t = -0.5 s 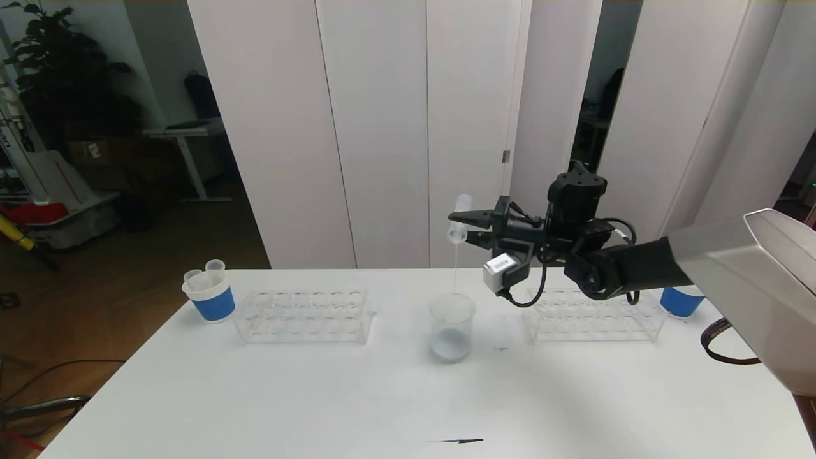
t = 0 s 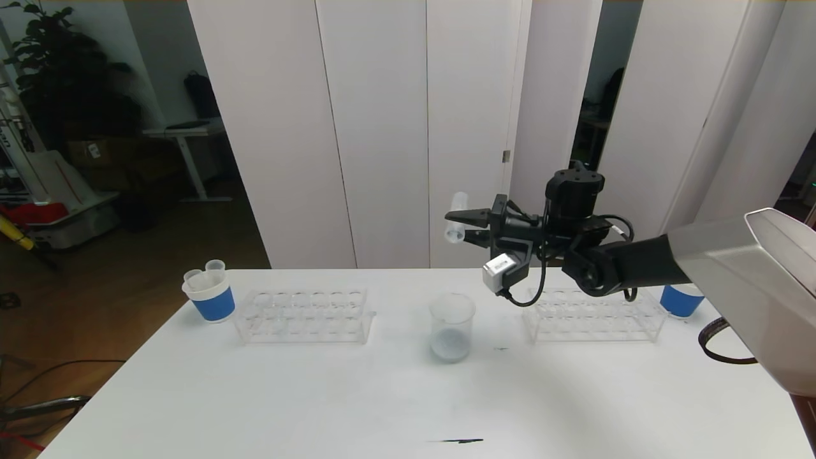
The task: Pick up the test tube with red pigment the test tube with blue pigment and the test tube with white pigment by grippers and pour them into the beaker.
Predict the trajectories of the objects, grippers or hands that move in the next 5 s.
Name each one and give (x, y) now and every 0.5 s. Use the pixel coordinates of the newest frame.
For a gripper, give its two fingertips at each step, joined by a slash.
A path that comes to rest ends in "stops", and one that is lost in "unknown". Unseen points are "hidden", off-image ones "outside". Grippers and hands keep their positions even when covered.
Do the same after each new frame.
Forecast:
clear plastic test tube: (456, 217) (463, 202) (470, 187) hidden hidden hidden (667, 241) (734, 231) (755, 232) (726, 253) (713, 265)
black robot gripper: (445, 215)/(455, 235) (451, 198)/(459, 219) (458, 180)/(464, 203) (502, 159)/(508, 167) (564, 145)/(577, 137) (609, 178)/(632, 172) (655, 237)/(680, 237) (722, 229)/(747, 232) (743, 229)/(768, 233) (715, 247)/(738, 251) (702, 257)/(725, 261)

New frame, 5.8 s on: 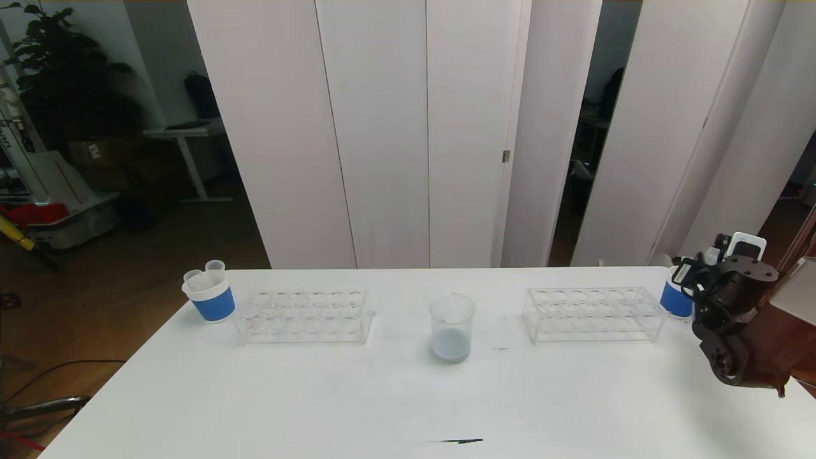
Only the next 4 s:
clear plastic test tube: (700, 279) (689, 280) (687, 280) stops
black robot gripper: (691, 269)/(714, 273) (684, 256)/(729, 266) (696, 244)/(744, 256) (713, 225)/(764, 238) (743, 186)/(796, 200) outside outside outside outside

